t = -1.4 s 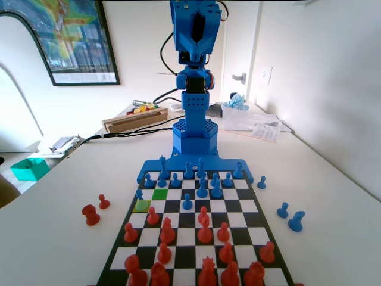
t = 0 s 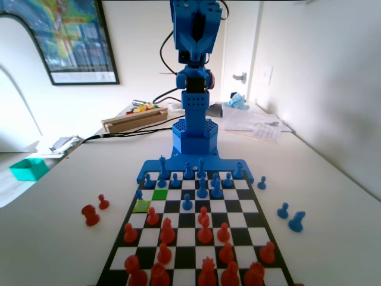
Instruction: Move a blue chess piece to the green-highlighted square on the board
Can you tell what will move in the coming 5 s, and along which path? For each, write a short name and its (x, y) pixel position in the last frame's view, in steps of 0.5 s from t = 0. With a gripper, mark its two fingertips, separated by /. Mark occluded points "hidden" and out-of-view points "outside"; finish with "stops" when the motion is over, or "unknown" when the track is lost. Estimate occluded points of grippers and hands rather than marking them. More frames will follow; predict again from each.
gripper: (191, 74)/(191, 74) (191, 74)/(193, 74) (191, 54)/(191, 54) (152, 85)/(152, 85) (125, 143)/(125, 143) (141, 171)/(142, 171) (138, 187)/(146, 187) (129, 195)/(137, 195) (124, 205)/(133, 206) (124, 214)/(134, 214) (135, 212)/(143, 212)

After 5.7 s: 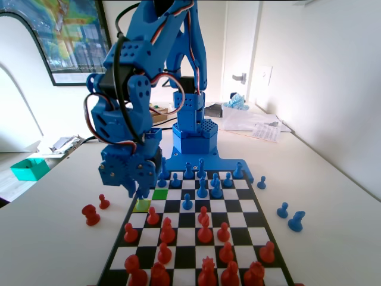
blue chess piece: (141, 201) (141, 201) (140, 201) (141, 199) (146, 193) (151, 188) (154, 188) (157, 189) stops
gripper: (136, 210)/(144, 210) (138, 210)/(146, 210) (137, 209)/(141, 209) (135, 211)/(139, 212) (132, 214)/(133, 214) (150, 196)/(151, 196) (155, 198)/(157, 198) (156, 200)/(158, 200) (159, 194)/(161, 194) (157, 196)/(158, 196) (155, 197)/(157, 197)

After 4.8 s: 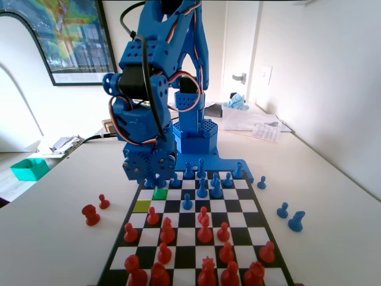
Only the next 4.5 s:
gripper: (157, 197)/(158, 197) (156, 197)/(158, 197) (156, 199)/(170, 198) (149, 197)/(163, 197) (140, 168)/(148, 168) (156, 108)/(165, 108) (179, 85)/(186, 86) (188, 82)/(192, 83) (192, 73)/(192, 73) (193, 71)/(193, 71)

